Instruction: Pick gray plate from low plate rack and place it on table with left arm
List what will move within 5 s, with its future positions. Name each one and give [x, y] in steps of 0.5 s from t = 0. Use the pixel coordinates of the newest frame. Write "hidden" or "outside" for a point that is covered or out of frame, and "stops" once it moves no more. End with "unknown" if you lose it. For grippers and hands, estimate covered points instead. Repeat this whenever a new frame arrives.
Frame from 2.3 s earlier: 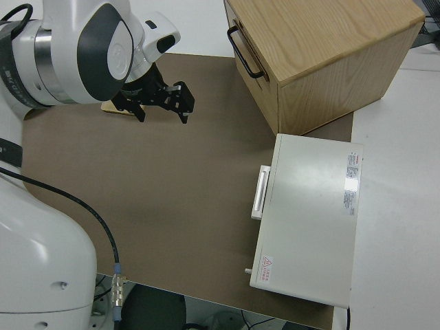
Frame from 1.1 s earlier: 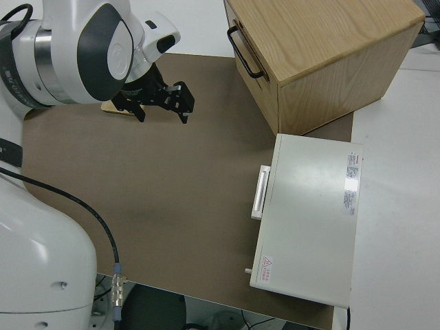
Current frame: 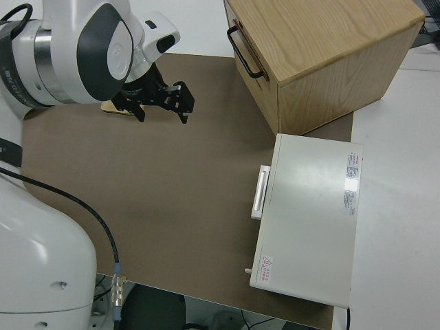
gray plate: hidden hidden hidden hidden hidden [10, 168] [18, 169] [19, 169] [20, 170] [25, 172] [28, 173]

